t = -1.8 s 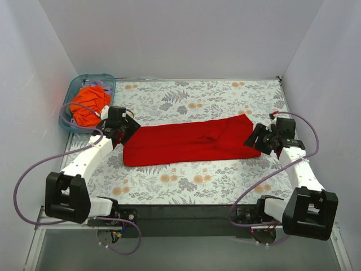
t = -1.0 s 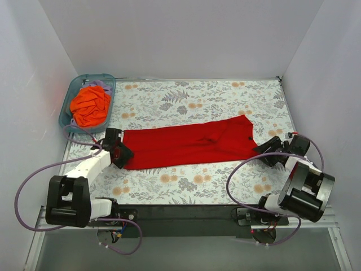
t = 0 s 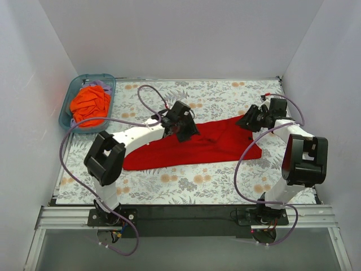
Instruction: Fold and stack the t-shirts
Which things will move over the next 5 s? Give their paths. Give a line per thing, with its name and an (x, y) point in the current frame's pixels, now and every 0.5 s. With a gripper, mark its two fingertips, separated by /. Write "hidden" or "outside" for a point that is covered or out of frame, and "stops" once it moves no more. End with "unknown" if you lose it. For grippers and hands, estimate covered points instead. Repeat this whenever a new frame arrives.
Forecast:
robot's left gripper: (194, 138)/(198, 130) (210, 142)/(212, 137) (211, 139)/(214, 132) (212, 137)/(214, 133) (210, 137)/(211, 136) (208, 136)/(208, 136) (209, 139)/(209, 139) (206, 140)/(206, 140) (206, 141)/(207, 139) (195, 141)/(200, 132) (160, 149)/(164, 141)
robot's right gripper: (236, 123)/(240, 126) (232, 120)/(236, 123) (229, 120)/(233, 122) (226, 121)/(230, 123) (226, 120)/(228, 121) (230, 118)/(230, 118) (233, 129)/(233, 129) (236, 132)/(236, 132) (237, 142)/(237, 142) (239, 130)/(242, 131) (207, 141)/(209, 142)

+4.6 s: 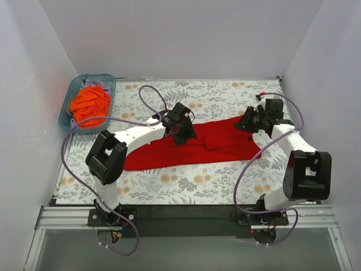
red t-shirt: (192, 145) (192, 145) (192, 145) (190, 144) (189, 145) (194, 148) (194, 148) (194, 144) (195, 131) stops
robot's left gripper: (189, 142)/(194, 135) (156, 146)/(160, 138) (152, 133)/(157, 126) (151, 139)/(157, 133) (167, 173)/(172, 166) (179, 177)/(185, 169) (165, 160)/(170, 152) (158, 159)/(163, 151) (162, 162)/(169, 153) (162, 172)/(169, 163) (163, 175)/(169, 166)
robot's right gripper: (233, 125)/(237, 127) (206, 144)/(208, 145) (214, 130)/(216, 131) (226, 144)/(228, 147) (219, 115)/(221, 117) (210, 109)/(213, 111) (209, 115)/(212, 116) (198, 117)/(200, 118) (203, 107)/(207, 109) (214, 162)/(221, 163) (212, 177)/(219, 179)

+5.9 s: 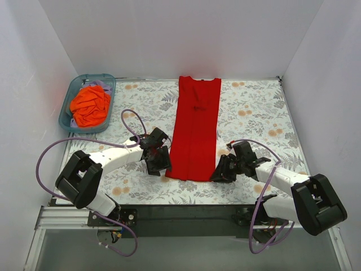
red t-shirt: (195, 130) (195, 130) (195, 130) (191, 145) (190, 139) (190, 134) (190, 130) stops
robot's left gripper: (164, 176)/(170, 168) (164, 178)/(170, 170) (168, 176)/(170, 174) (168, 199)/(168, 199) (172, 174)/(172, 174) (169, 139)/(169, 139) (169, 131)/(169, 131) (168, 135)/(170, 132) (177, 138)/(179, 135) (182, 154)/(183, 152) (182, 155)/(183, 154)
robot's right gripper: (210, 178)/(214, 180) (214, 180)/(214, 180) (214, 180)/(214, 180) (216, 186)/(216, 186) (214, 175)/(214, 175) (217, 138)/(217, 138) (216, 132)/(216, 132) (213, 132)/(216, 132) (207, 130)/(208, 130) (199, 142)/(200, 142) (199, 116)/(200, 116)

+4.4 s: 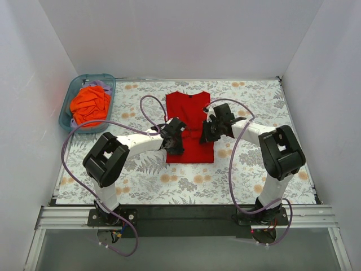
red t-shirt: (190, 128) (190, 128) (188, 131) (188, 133) (187, 135) stops
robot's left gripper: (182, 153)/(183, 152) (182, 155)/(183, 153) (181, 158)/(182, 156) (181, 159)/(183, 158) (180, 162)/(181, 161) (171, 140)/(172, 138) (170, 138)/(171, 137) (176, 157)/(178, 154) (168, 168)/(170, 165) (160, 162)/(169, 150) (162, 171)/(169, 164)
robot's right gripper: (200, 141)/(200, 141) (199, 119)/(199, 119) (188, 139)/(188, 139) (182, 138)/(183, 138) (185, 121)/(186, 121) (202, 132)/(202, 132) (207, 135)/(207, 135) (202, 158)/(203, 158) (206, 167)/(207, 168) (211, 151)/(218, 152) (210, 165)/(217, 165)

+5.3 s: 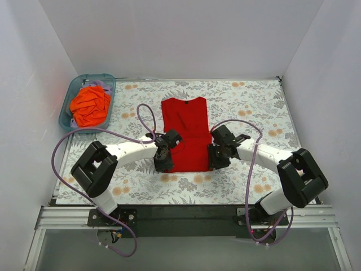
red t-shirt: (187, 135) (187, 135) (187, 135) (186, 159) (184, 170) (184, 160) (182, 155) (179, 151) (177, 148) (176, 147) (174, 147)
robot's left gripper: (166, 171)/(168, 169) (167, 171)/(167, 171) (167, 171)/(167, 171) (165, 189)/(165, 189) (166, 201)/(166, 201) (160, 158)/(160, 158) (154, 151)/(154, 151) (153, 145)/(153, 145) (151, 137)/(151, 137) (149, 143)/(149, 143) (146, 141)/(149, 133)
robot's right gripper: (208, 168)/(215, 168) (206, 169)/(212, 168) (208, 169)/(210, 169) (211, 187)/(211, 187) (216, 191)/(216, 191) (207, 147)/(207, 147) (199, 136)/(199, 136) (194, 132)/(194, 132) (193, 132)/(193, 132) (190, 129)/(192, 128) (188, 127)/(194, 125)

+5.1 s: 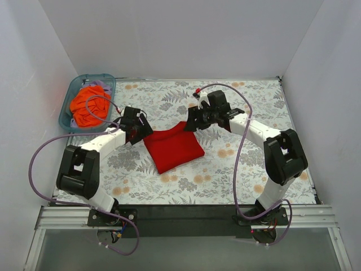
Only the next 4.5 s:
red t-shirt: (174, 147) (174, 147) (175, 140) (174, 139) (172, 138) (172, 138) (172, 139) (173, 138) (173, 136) (174, 134)
robot's left gripper: (145, 140)/(150, 129) (157, 139)/(159, 136) (158, 131)/(159, 129) (156, 129)/(159, 120) (162, 153)/(163, 151) (157, 151)/(158, 148) (156, 152)/(156, 152) (153, 149)/(153, 149) (156, 125)/(156, 125) (155, 125)/(155, 123)
robot's right gripper: (183, 129)/(193, 126) (172, 135)/(180, 132) (173, 122)/(179, 124) (180, 119)/(185, 122) (180, 143)/(184, 145) (185, 142)/(190, 145) (162, 143)/(166, 145) (166, 143)/(172, 148) (181, 109)/(185, 115) (179, 108)/(185, 115)

